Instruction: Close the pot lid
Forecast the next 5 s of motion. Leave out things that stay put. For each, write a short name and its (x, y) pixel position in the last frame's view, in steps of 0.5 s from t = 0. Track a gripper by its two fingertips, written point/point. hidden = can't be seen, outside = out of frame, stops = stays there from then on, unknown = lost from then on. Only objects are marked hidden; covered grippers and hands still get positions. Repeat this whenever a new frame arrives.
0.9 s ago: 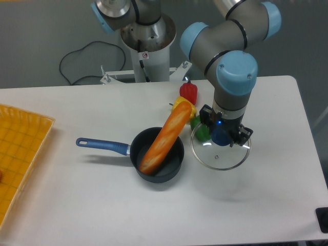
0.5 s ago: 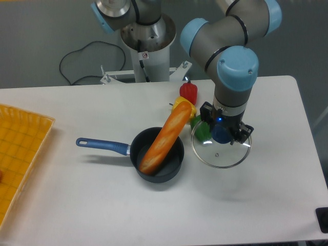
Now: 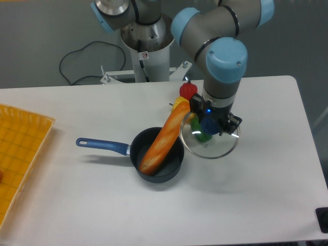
glass lid with blue knob: (210, 134) (195, 131) (186, 131) (180, 131) (178, 131) (172, 133) (166, 136) (163, 138) (161, 139) (160, 141) (160, 143)
gripper: (220, 131)/(205, 122) (204, 129)/(190, 120) (190, 130)/(176, 121) (189, 130)/(175, 121) (185, 132)/(172, 123) (178, 134)/(166, 126) (171, 138)/(159, 130) (169, 140)/(157, 132) (166, 142)/(153, 134) (165, 143)/(153, 135) (165, 146)/(152, 139)

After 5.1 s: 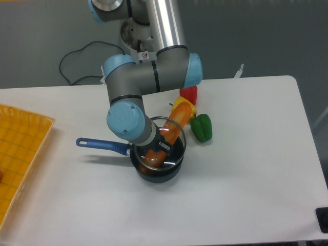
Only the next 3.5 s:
gripper: (165, 147)/(152, 139) (165, 148)/(152, 140) (167, 151)/(148, 139) (169, 152)/(146, 138) (171, 150)/(147, 136) (196, 147)/(169, 134) (241, 132)/(212, 119) (265, 123)/(236, 109)

